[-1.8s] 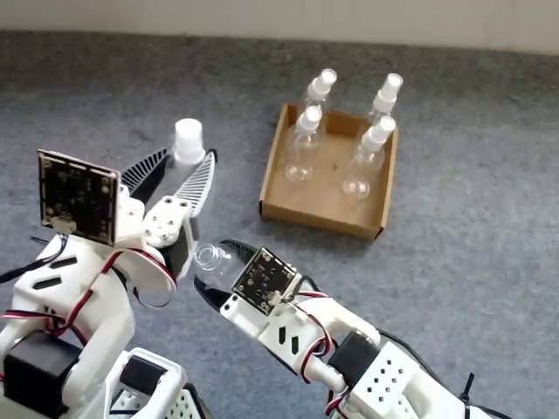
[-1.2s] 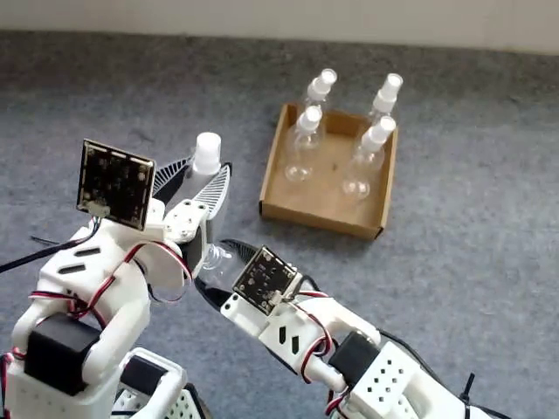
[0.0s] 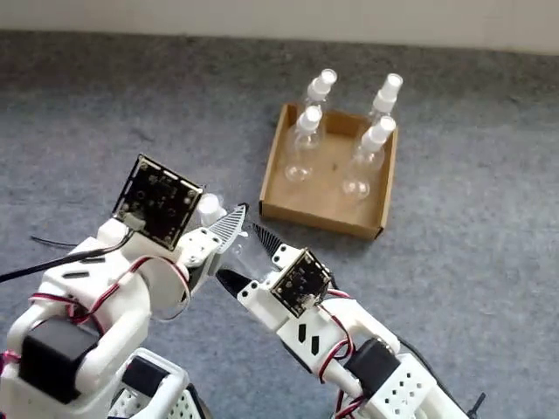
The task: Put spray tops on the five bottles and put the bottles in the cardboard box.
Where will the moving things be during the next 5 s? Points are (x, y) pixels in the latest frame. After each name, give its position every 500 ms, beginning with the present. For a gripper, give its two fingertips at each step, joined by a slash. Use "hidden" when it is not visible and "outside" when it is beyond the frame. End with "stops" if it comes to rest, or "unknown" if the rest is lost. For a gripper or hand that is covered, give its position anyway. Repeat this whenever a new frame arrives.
white spray top: (214, 215) (202, 216) (198, 212) (206, 216) (213, 220) (222, 218) (229, 212) (214, 222) (220, 227) (226, 231) (279, 164)
clear plastic bottle: (250, 257) (249, 254) (247, 253) (248, 258) (248, 263) (254, 261) (262, 253) (252, 263) (252, 267) (252, 271) (285, 222)
left gripper: (203, 194)/(245, 204) (177, 186)/(221, 204) (110, 170)/(160, 179) (124, 173)/(173, 183) (138, 176)/(187, 186) (121, 173)/(171, 182) (77, 165)/(130, 171) (109, 168)/(162, 175) (122, 168)/(173, 176) (134, 168)/(185, 178) (127, 185)/(185, 203)
right gripper: (216, 271)/(251, 223) (213, 262)/(241, 220) (211, 251)/(240, 219) (213, 256)/(243, 224) (216, 260)/(246, 229) (222, 258)/(252, 227) (229, 251)/(259, 220) (214, 259)/(245, 225) (216, 264)/(246, 230) (218, 268)/(248, 234) (255, 206)/(299, 184)

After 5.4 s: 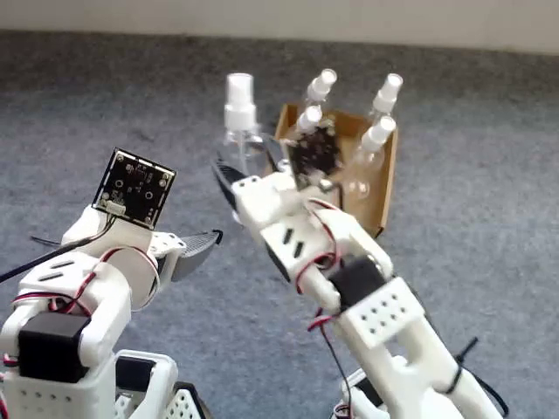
white spray top: (240, 103) (191, 123) (237, 143) (304, 136) (350, 124) (344, 143) (338, 152) (336, 156) stops
clear plastic bottle: (245, 175) (205, 187) (234, 203) (290, 183) (329, 165) (328, 180) (324, 187) stops
left gripper: (144, 182)/(220, 233) (175, 198)/(239, 251) (175, 197)/(242, 243) (172, 200)/(244, 240) (182, 210)/(245, 251) stops
right gripper: (214, 159)/(260, 135) (179, 179)/(218, 157) (207, 185)/(253, 167) (265, 162)/(312, 149) (313, 143)/(353, 138) (312, 159)/(351, 155) (308, 168)/(347, 165) (306, 173)/(346, 169) (309, 172)/(348, 169) stops

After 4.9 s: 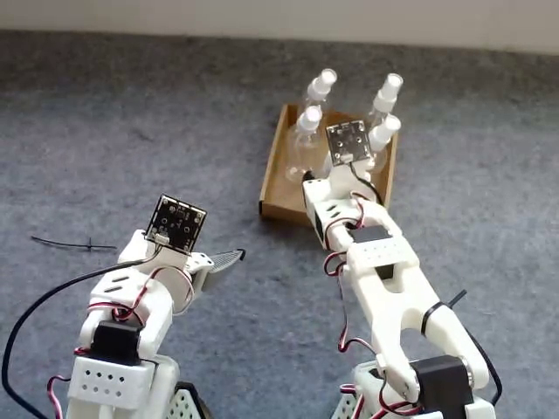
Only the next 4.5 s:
clear bottle with white spray top: (369, 158) (382, 154) (376, 158) (374, 163) hidden (374, 163) stops
left gripper: (184, 212)/(244, 252) (184, 212)/(244, 252) (184, 212)/(244, 252) (184, 212)/(244, 252) (148, 215)/(207, 242) (101, 236)/(118, 237) (107, 251)/(121, 251) stops
right gripper: (307, 172)/(347, 169) (310, 171)/(366, 167) (314, 160)/(369, 157) (310, 129)/(374, 127) (327, 195)/(381, 191) (354, 239)/(370, 238) (367, 259)/(379, 260) (369, 285)/(381, 286) stops

